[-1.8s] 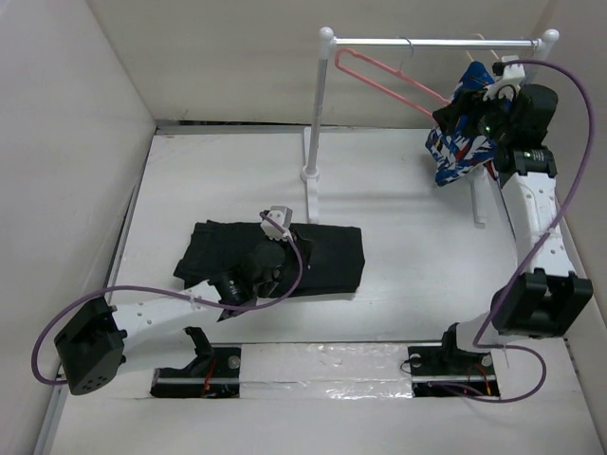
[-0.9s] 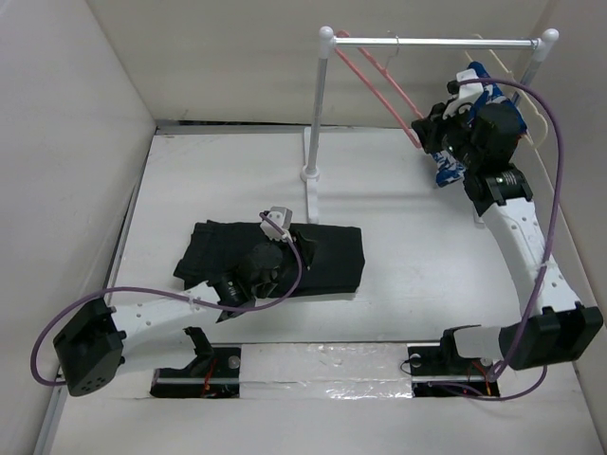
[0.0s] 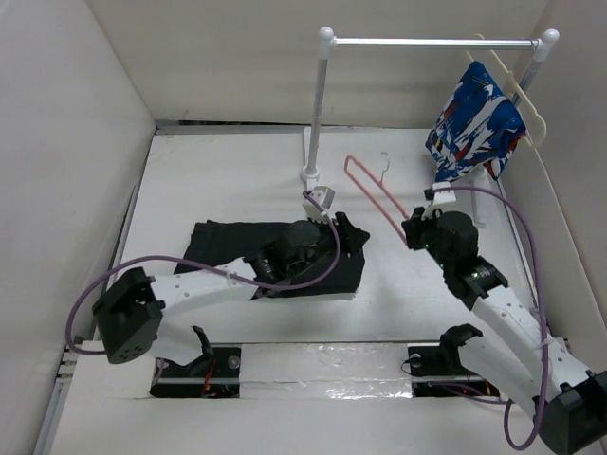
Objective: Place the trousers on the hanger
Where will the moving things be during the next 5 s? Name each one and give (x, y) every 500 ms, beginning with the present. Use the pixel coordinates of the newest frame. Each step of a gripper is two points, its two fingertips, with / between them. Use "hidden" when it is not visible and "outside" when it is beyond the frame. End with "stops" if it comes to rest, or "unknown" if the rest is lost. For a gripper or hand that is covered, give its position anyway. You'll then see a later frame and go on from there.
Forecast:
pink hanger: (379, 197) (381, 211) (393, 213) (409, 205) (381, 233) (368, 244) (362, 248) (359, 248) (354, 248) (338, 248) (323, 250)
black trousers: (272, 259) (272, 259) (272, 259) (272, 259) (272, 259) (272, 259) (272, 259) (272, 259) (279, 258) (311, 253) (320, 254)
robot's left gripper: (355, 232)/(365, 233) (385, 233)/(395, 233) (392, 233)/(403, 232) (400, 238)/(400, 238) (380, 256)/(380, 256) (363, 268)/(363, 268) (359, 269)/(359, 269) (357, 268)/(357, 268) (354, 268)/(354, 268) (332, 269)/(332, 269) (313, 271)/(313, 271)
robot's right gripper: (405, 220)/(406, 220) (400, 242)/(402, 242) (401, 246)/(403, 246) (391, 254)/(406, 253) (401, 246)/(402, 246) (380, 256)/(380, 256) (365, 258)/(370, 257) (356, 258)/(364, 256) (362, 255)/(362, 255) (397, 239)/(397, 239) (412, 243)/(412, 243)

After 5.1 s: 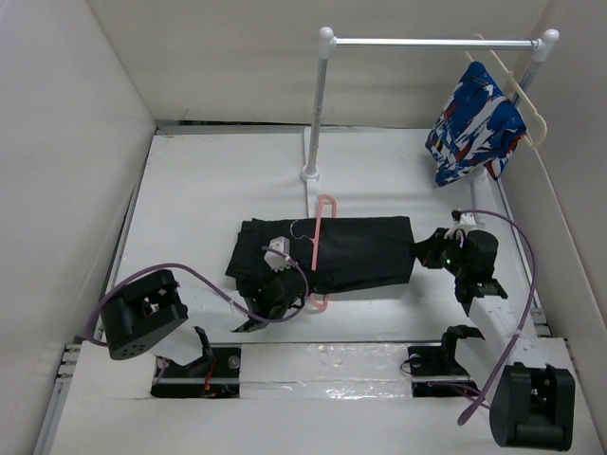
pink hanger: (320, 250) (316, 251) (319, 245) (343, 243) (344, 241) (338, 228) (342, 207) (366, 163) (385, 117) (395, 87) (398, 81)
black trousers: (322, 254) (322, 255) (323, 258) (341, 269) (339, 266) (331, 244) (336, 224) (356, 187) (383, 145) (391, 120) (391, 114)
robot's left gripper: (312, 271)/(312, 271) (309, 270)/(310, 270) (316, 262)/(316, 261) (332, 258)/(332, 258) (334, 261)/(334, 261) (335, 261)/(335, 261) (330, 236)/(338, 238) (302, 234)/(311, 235) (311, 260)/(319, 261) (311, 273)/(319, 273) (303, 275)/(311, 275)
robot's right gripper: (413, 244)/(413, 244) (413, 245)/(413, 245) (399, 236)/(414, 235) (334, 253)/(351, 247) (332, 246)/(344, 245) (330, 239)/(333, 238) (340, 218)/(341, 218) (364, 167)/(364, 168) (382, 116)/(382, 118) (391, 87)/(391, 89) (397, 79)/(397, 81)

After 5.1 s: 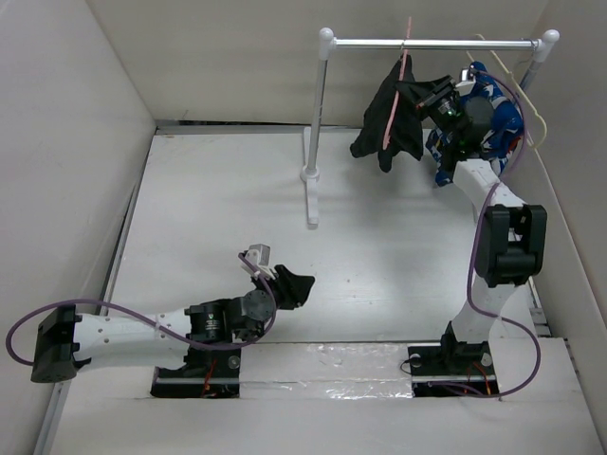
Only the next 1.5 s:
pink hanger: (397, 83) (399, 87) (393, 96) (399, 86)
black trousers: (390, 116) (396, 120) (379, 133) (394, 121)
robot's left gripper: (302, 276)/(310, 276) (298, 276)/(306, 276) (287, 262)/(298, 261) (265, 258)/(276, 256)
robot's right gripper: (397, 80)/(396, 83) (407, 81)/(407, 94) (420, 99)/(425, 97) (350, 238)/(353, 215)

